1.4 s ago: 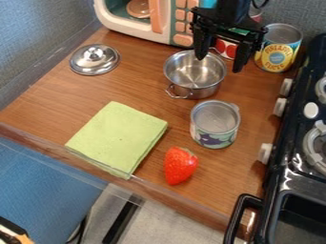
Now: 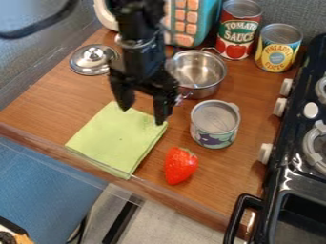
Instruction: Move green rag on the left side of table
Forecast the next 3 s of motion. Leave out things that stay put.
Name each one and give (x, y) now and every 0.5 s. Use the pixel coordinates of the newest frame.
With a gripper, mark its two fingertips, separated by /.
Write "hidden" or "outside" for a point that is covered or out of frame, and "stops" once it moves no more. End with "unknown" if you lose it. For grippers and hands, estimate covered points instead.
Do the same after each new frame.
green rag: (118, 139) (117, 139) (116, 135) (92, 120) (64, 107) (52, 104) (54, 109)
black robot gripper: (125, 110)/(159, 125) (112, 120)/(141, 137) (102, 123)/(128, 140) (78, 112)/(104, 126) (50, 102)/(76, 114) (38, 94)/(64, 105) (42, 82)/(68, 94)

